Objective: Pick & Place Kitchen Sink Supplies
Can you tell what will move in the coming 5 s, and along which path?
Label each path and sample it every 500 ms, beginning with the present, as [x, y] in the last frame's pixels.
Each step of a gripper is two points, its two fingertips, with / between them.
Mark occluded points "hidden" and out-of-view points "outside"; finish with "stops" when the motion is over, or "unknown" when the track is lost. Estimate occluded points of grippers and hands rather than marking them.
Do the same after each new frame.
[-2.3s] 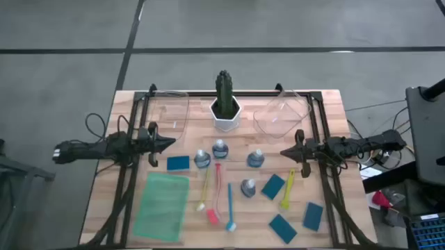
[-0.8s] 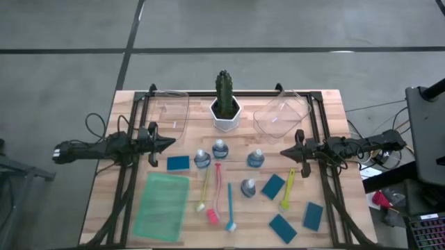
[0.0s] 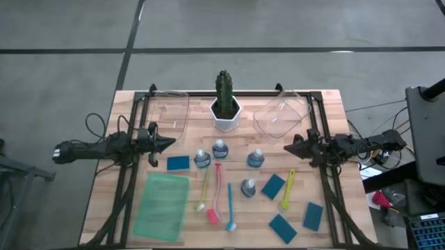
blue-labeled water bottle: [256, 158] [256, 158] [256, 158] [256, 158] [256, 158] [256, 158] [256, 158] [256, 150] [270, 129] [283, 108] [290, 96]
robot's right gripper: [284, 148]/[284, 148] [276, 150]/[276, 149] [261, 155]/[265, 145] [257, 157]/[257, 146] [257, 158]/[257, 148] [256, 158]/[257, 149] [256, 156]/[257, 151] [257, 146]/[257, 140] [267, 107]/[270, 102] [286, 86]/[290, 82] [289, 87]/[293, 84]

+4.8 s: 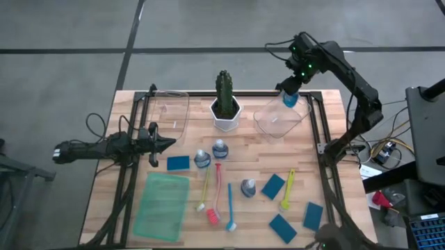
robot's right gripper: [290, 88]/[294, 84] [288, 90]/[292, 87] [288, 94]/[291, 91] [287, 95]/[292, 91] [288, 92]/[294, 87] [278, 93]/[284, 88] [261, 124]/[264, 119] [253, 162]/[257, 151] [245, 182]/[253, 171] [244, 190]/[254, 181] [246, 191]/[256, 181]

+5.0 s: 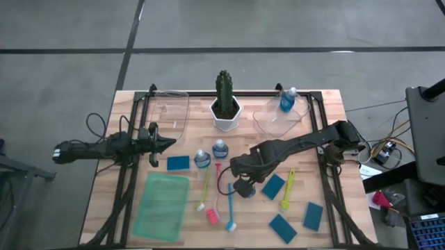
blue-labeled water bottle: [248, 187] [247, 181] [246, 174] [247, 161] [255, 125] [267, 97] [272, 89] [277, 95] [284, 106] stops
robot's right gripper: [246, 191]/[256, 181] [248, 188]/[254, 183] [248, 183]/[253, 179] [255, 156]/[260, 153] [263, 121]/[268, 119] [274, 94]/[279, 92] [279, 84]/[283, 81] [290, 99]/[294, 96] [290, 106]/[294, 102] [281, 103]/[284, 100] [280, 102]/[284, 98]

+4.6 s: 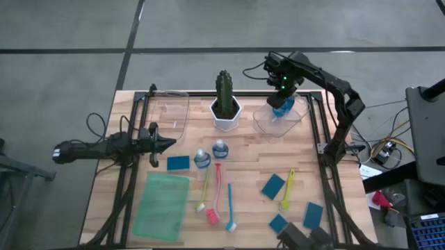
robot's right gripper: [280, 103]/[284, 99] [280, 102]/[283, 98] [280, 104]/[284, 101] [280, 106]/[285, 101] [283, 104]/[288, 99] [270, 106]/[274, 101] [236, 126]/[237, 117] [222, 143]/[224, 133] [219, 148]/[219, 138] [217, 150]/[218, 140] [218, 150]/[218, 142]

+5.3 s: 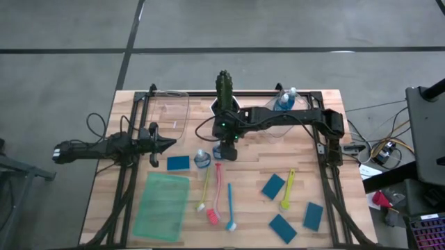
blue-labeled water bottle: [220, 149] [225, 149] [244, 142] [261, 119] [275, 102] [274, 110] [272, 113] stops
robot's right gripper: [218, 148]/[218, 143] [222, 145]/[223, 140] [241, 136]/[243, 130] [267, 100]/[271, 95] [269, 97]/[273, 93] [270, 103]/[274, 100] [268, 107]/[272, 103] [268, 108]/[272, 104] [268, 105]/[274, 100] [256, 105]/[260, 98] [214, 135]/[215, 125]

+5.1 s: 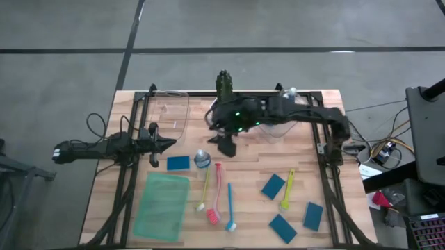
blue-labeled water bottle: [202, 159] [202, 159] [202, 159] [202, 159] [202, 159] [202, 159] [208, 156] [234, 143] [254, 111] [259, 112] [264, 112]
robot's right gripper: [208, 141]/[209, 130] [198, 161]/[197, 148] [198, 164]/[196, 152] [201, 158]/[200, 146] [202, 159]/[201, 149] [201, 157]/[200, 152] [204, 151]/[205, 146] [235, 134]/[238, 128] [259, 98]/[264, 94] [268, 100]/[273, 97] [263, 106]/[268, 104]

